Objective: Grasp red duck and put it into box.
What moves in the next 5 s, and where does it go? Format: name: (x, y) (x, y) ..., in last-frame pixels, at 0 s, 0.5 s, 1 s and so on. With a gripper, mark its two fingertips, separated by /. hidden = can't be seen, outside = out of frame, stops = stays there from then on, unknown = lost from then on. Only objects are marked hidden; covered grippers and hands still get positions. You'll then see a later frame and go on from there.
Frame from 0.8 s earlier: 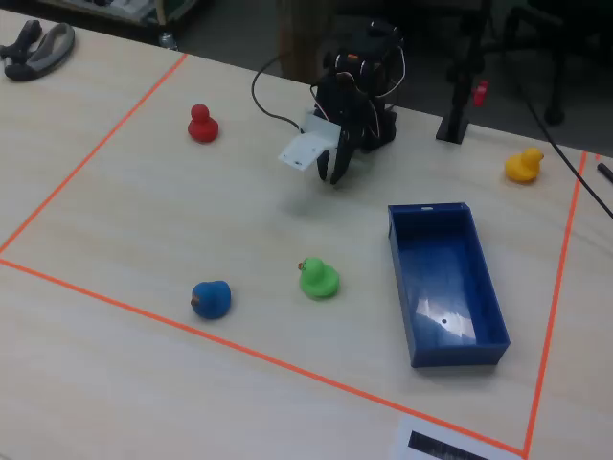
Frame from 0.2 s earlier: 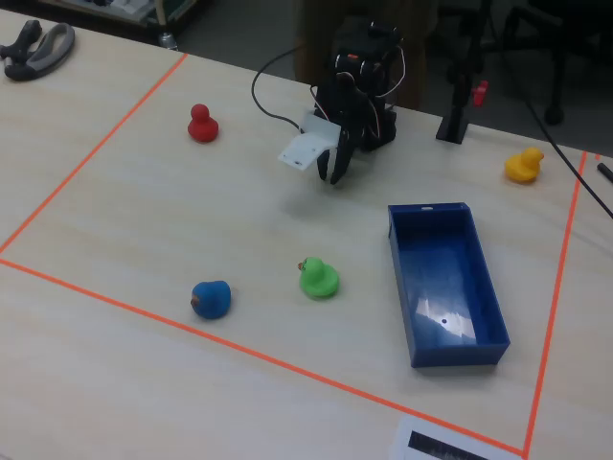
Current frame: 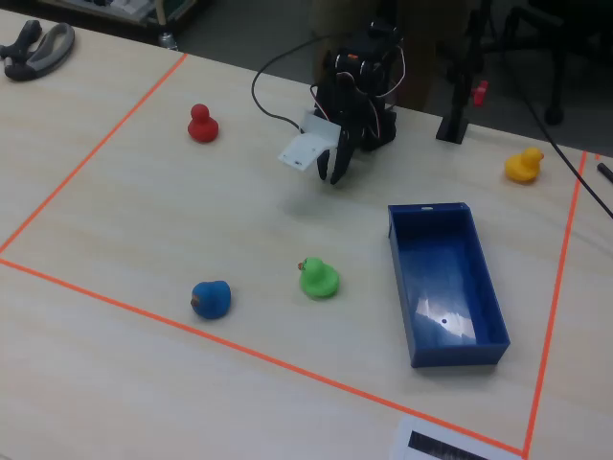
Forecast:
gripper: (326, 181)/(329, 183) (326, 181)/(329, 183) (326, 181)/(330, 183) (325, 180)/(326, 181) (251, 132)/(264, 145) (173, 79)/(177, 101) (175, 66)/(176, 91) (176, 69)/(175, 93) (197, 102)/(199, 125) (193, 104)/(194, 127) (190, 106)/(191, 129)

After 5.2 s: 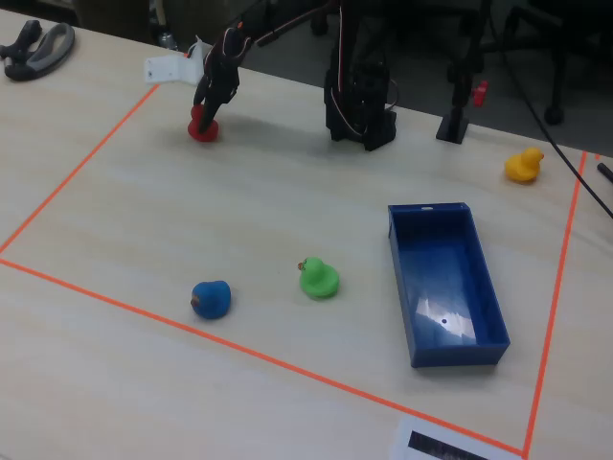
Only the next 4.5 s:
red rubber duck: (203, 125) (203, 125) (204, 124) (203, 115) (309, 152) (418, 201) (428, 243) (423, 256) (429, 259) (431, 261)
gripper: (195, 108)/(196, 131) (197, 111)/(200, 134) (200, 114)/(201, 118) (197, 109)/(196, 113) (325, 143)/(328, 145) (407, 204)/(412, 205) (411, 240)/(429, 246) (346, 173)/(349, 174) (323, 186)/(323, 186) (333, 182)/(333, 182)

